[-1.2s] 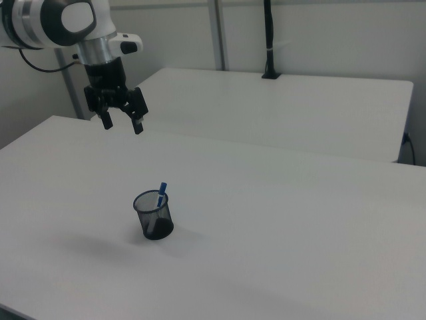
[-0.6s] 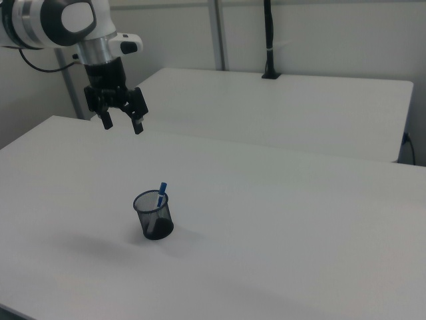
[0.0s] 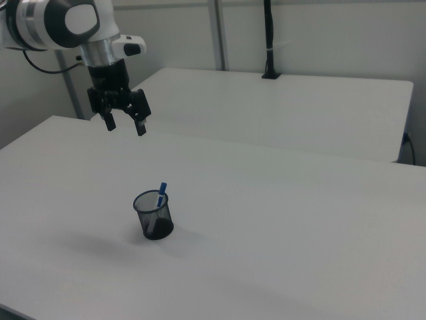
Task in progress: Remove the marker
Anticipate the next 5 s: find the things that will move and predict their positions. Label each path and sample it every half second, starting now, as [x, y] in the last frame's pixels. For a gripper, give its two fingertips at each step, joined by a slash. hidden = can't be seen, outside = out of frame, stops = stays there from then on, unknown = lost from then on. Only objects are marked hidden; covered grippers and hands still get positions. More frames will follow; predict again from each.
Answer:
blue and white marker: [156, 209] [156, 209] [156, 209] [156, 206] [156, 197] [155, 188] [147, 179] [120, 171] [112, 192] [109, 210] [107, 214]
gripper: [142, 134]/[114, 130] [162, 144]/[136, 139] [172, 173]/[147, 168] [170, 188]/[154, 184] [169, 193]/[158, 190] [166, 188]/[162, 187] [158, 152]/[153, 151] [126, 149]/[121, 148] [111, 179]/[106, 178] [117, 190]/[112, 189] [131, 181]/[108, 179]

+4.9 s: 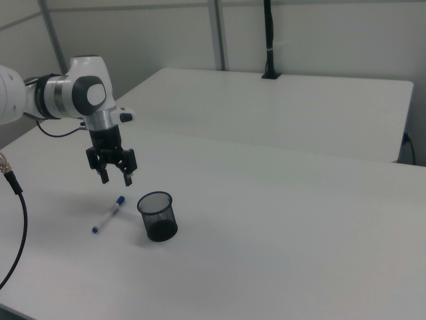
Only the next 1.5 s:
blue and white marker: [109, 215] [96, 213] [85, 211] [85, 211]
gripper: [128, 186]/[108, 184] [137, 147]/[113, 143] [147, 131]/[124, 126] [144, 134]/[119, 130]

